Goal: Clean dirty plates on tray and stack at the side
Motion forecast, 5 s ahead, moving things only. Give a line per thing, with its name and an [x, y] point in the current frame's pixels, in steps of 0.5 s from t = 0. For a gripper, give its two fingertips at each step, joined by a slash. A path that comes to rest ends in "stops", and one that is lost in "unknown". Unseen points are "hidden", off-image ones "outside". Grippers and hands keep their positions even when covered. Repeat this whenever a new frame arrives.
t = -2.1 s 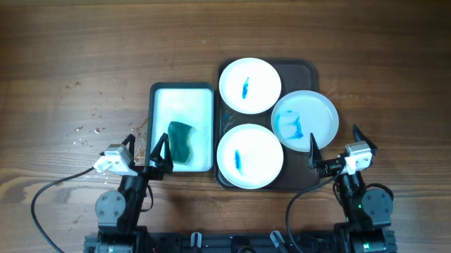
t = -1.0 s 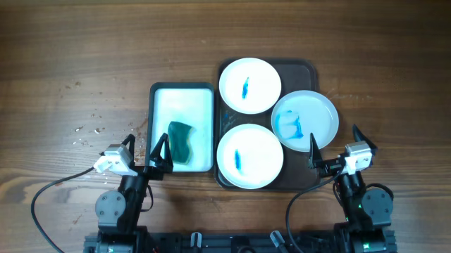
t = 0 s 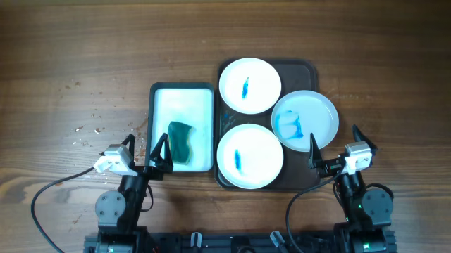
green and yellow sponge: [180, 143] [180, 143] [180, 143] [180, 143] [179, 146] [178, 149] [179, 151] [178, 160] [194, 137] [217, 143] [237, 148]
rectangular tub of soapy water: [180, 127] [180, 127] [180, 127] [180, 127] [179, 129] [179, 129] [179, 131] [178, 138] stops
robot's left gripper: [133, 135]/[164, 135] [159, 136]/[185, 148] [145, 133]/[177, 125] [158, 155]/[182, 148] [171, 154]/[182, 151] [177, 136]/[177, 136] [169, 142]/[184, 138] [178, 148]/[178, 148] [193, 123]/[193, 123] [243, 143]/[243, 143] [231, 142]/[231, 142]
robot's right gripper: [313, 134]/[352, 126] [308, 135]/[335, 125] [313, 137]/[350, 125] [300, 137]/[321, 137] [296, 139]/[317, 139] [296, 139]/[317, 139] [306, 153]/[328, 157] [290, 156]/[307, 160] [278, 155]/[282, 156] [279, 155]/[279, 155] [278, 155]/[278, 155]

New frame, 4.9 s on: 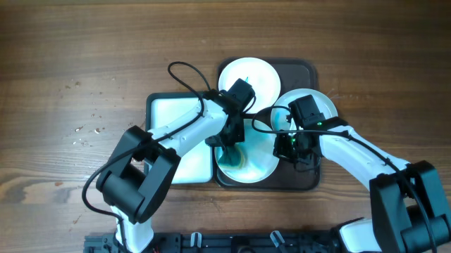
green and yellow sponge: [232, 151] [245, 150] [245, 162] [247, 159] [250, 156] [237, 144] [237, 129] [243, 139] [187, 129] [175, 147] [173, 150]
white plate: [247, 150] [249, 146] [247, 148] [247, 146] [248, 144] [246, 142] [248, 139] [247, 144] [245, 146] [239, 131] [188, 115]
robot's left gripper: [228, 143]/[228, 143] [270, 153]/[271, 153] [225, 148]/[226, 148] [248, 138]/[248, 138] [244, 148]/[261, 150] [249, 158]/[249, 158] [231, 129]/[231, 129] [260, 146]/[260, 146] [185, 127]/[185, 127] [158, 153]/[178, 144] [110, 144]/[140, 120]
robot's right gripper: [278, 155]/[278, 155] [279, 156]/[280, 156] [277, 156]/[277, 156] [277, 156]/[277, 156] [277, 156]/[277, 156] [277, 156]/[277, 156] [276, 156]/[276, 156] [277, 156]/[277, 156] [276, 153]/[276, 153] [282, 129]/[282, 129] [216, 102]/[216, 102]

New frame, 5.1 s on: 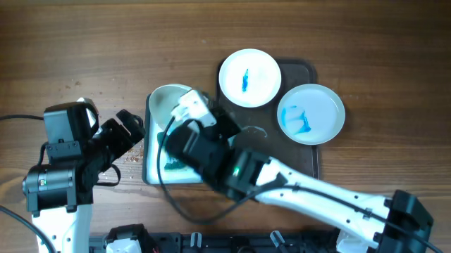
white plate: [176, 112] [176, 115] [178, 115] [179, 115] [179, 115] [235, 111] [371, 86] [359, 102] [350, 115] [351, 115] [352, 118]
pale blue plate: [311, 114] [311, 114] [311, 114] [311, 114] [311, 114] [311, 114] [311, 114] [308, 115] [307, 115] [306, 116] [297, 121]
robot's right gripper: [210, 101]/[210, 101] [202, 103]/[202, 103] [202, 103]/[202, 103] [202, 103]/[203, 103] [202, 103]/[203, 103] [248, 103]/[248, 103] [406, 109]/[406, 109] [405, 139]/[405, 139] [364, 125]/[378, 134] [337, 120]/[348, 126] [331, 121]/[331, 121]

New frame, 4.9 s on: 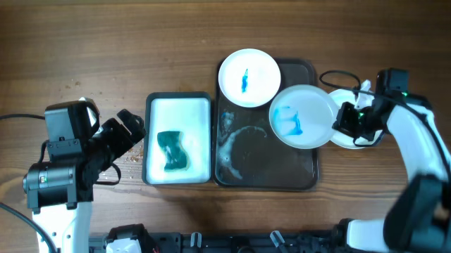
green and yellow sponge: [173, 150] [173, 150] [172, 153] [172, 157] [171, 161] [172, 158] [186, 140] [224, 134] [235, 134] [245, 134] [253, 137]
pale blue plate: [304, 117] [271, 140] [258, 149] [258, 149] [258, 149] [258, 149] [258, 149] [258, 148] [256, 142] [254, 136] [253, 138]
robot's left gripper: [110, 145]/[140, 121] [131, 152]/[161, 131] [171, 162]/[183, 157] [162, 151]/[180, 145] [161, 148]/[167, 146] [163, 160]/[171, 157] [183, 116]/[184, 116] [234, 128]/[234, 128] [247, 141]/[247, 141] [253, 126]/[254, 126] [253, 151]/[253, 151]
robot's right gripper: [334, 127]/[334, 127] [290, 151]/[293, 152] [295, 129]/[305, 130] [295, 130]/[306, 131] [295, 130]/[306, 131] [294, 131]/[307, 133] [295, 137]/[308, 139] [284, 141]/[284, 141] [284, 142]/[284, 142] [283, 144]/[284, 144] [284, 145]/[284, 145]

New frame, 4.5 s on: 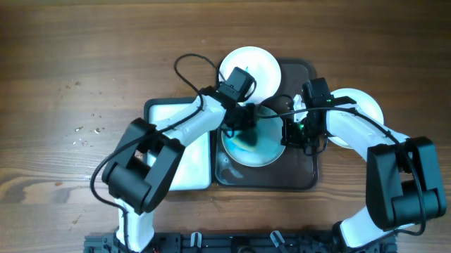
green and yellow sponge: [245, 134] [253, 137] [260, 140] [267, 143] [263, 152] [259, 161] [251, 162] [225, 134] [171, 146] [174, 159] [174, 159]
pale blue plate: [254, 136] [253, 138] [253, 139] [253, 141] [253, 144] [253, 147] [253, 148] [251, 142] [260, 132] [202, 126] [179, 122]
robot's left gripper: [253, 126]/[254, 126] [253, 151]/[253, 151] [233, 129]/[233, 129] [273, 139]/[274, 139] [236, 146]/[236, 146] [253, 154]/[253, 154] [252, 160]/[252, 160] [224, 126]/[224, 126] [163, 139]/[167, 138] [115, 129]/[152, 112] [96, 148]/[135, 129]
robot's right gripper: [283, 144]/[284, 144] [284, 145]/[284, 145] [282, 145]/[282, 145] [283, 146]/[283, 146] [282, 146]/[283, 146] [281, 146]/[281, 146] [283, 148]/[283, 148] [281, 147]/[281, 147] [294, 128]/[294, 128] [232, 111]/[232, 111] [207, 108]/[207, 108]

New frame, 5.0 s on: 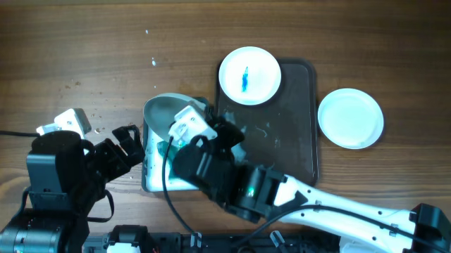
pale blue plate: [179, 122] [180, 120] [181, 118] [182, 110] [185, 112] [263, 86] [354, 104] [351, 119] stops
white plate: [249, 76] [249, 76] [249, 76] [249, 76] [249, 76] [249, 76] [249, 76] [249, 76] [249, 76] [259, 100] [271, 125]
robot's right gripper: [207, 108]/[207, 108] [207, 110]/[208, 110] [209, 109]/[209, 109] [211, 95]/[211, 95] [207, 99]/[207, 99] [271, 91]/[271, 91] [383, 124]/[383, 124] [325, 87]/[337, 90] [277, 78]/[289, 76] [291, 94]/[292, 94] [303, 140]/[303, 140]

